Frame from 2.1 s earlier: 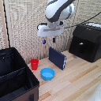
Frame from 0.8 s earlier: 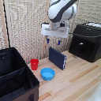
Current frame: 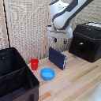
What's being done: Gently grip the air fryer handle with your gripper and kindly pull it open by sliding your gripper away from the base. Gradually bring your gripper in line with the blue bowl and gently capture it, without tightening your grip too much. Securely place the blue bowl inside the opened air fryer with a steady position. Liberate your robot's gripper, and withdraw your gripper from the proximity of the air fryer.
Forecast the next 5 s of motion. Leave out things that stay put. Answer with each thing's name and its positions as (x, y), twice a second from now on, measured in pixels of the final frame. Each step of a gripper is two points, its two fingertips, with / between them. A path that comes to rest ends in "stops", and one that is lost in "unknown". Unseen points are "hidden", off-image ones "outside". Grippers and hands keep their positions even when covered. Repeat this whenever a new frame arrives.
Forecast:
black air fryer drawer: (87, 47) (87, 47) (87, 47) (87, 47) (87, 47) (87, 47) (87, 47) (87, 47) (86, 47) (84, 49) (82, 50)
gripper: (65, 43)/(57, 42) (68, 41)/(61, 39) (73, 43)/(66, 41) (77, 44)/(71, 41) (81, 45)/(74, 42) (84, 46)/(77, 43) (84, 48)/(78, 45) (83, 48)/(80, 47) (82, 49)/(79, 48) (79, 50)/(76, 49) (76, 51)/(73, 50)

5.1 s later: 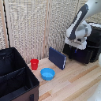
black air fryer drawer: (82, 50) (78, 53) (78, 54) stops
gripper: (76, 51)/(73, 50) (71, 57)/(67, 56) (71, 58)/(65, 56) (74, 54)/(67, 52) (74, 48)/(67, 45) (72, 44)/(64, 41) (67, 43)/(59, 41) (64, 46)/(55, 44) (61, 51)/(52, 49) (61, 56)/(51, 55) (61, 63)/(51, 63)

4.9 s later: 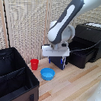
blue bowl: (48, 74) (48, 74) (48, 74) (48, 74) (47, 74) (46, 74) (47, 66) (47, 54) (47, 41) (50, 30) (57, 24)
gripper: (61, 61)/(51, 61) (58, 69)/(49, 70) (59, 73)/(50, 75) (59, 73)/(50, 75) (58, 73)/(50, 75) (53, 73)/(52, 74) (54, 64)/(54, 64) (55, 50)/(54, 50) (54, 40)/(54, 41) (57, 29)/(57, 30) (64, 24)/(64, 24)

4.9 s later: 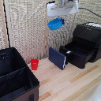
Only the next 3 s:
blue bowl: (55, 24) (62, 24) (70, 26) (75, 33) (76, 41) (73, 47) (72, 49)
gripper: (62, 24)/(62, 24) (70, 24)/(69, 24) (77, 27)/(77, 27) (81, 33)/(81, 33) (82, 42)/(82, 42) (79, 48)/(79, 48) (77, 52)/(77, 52)

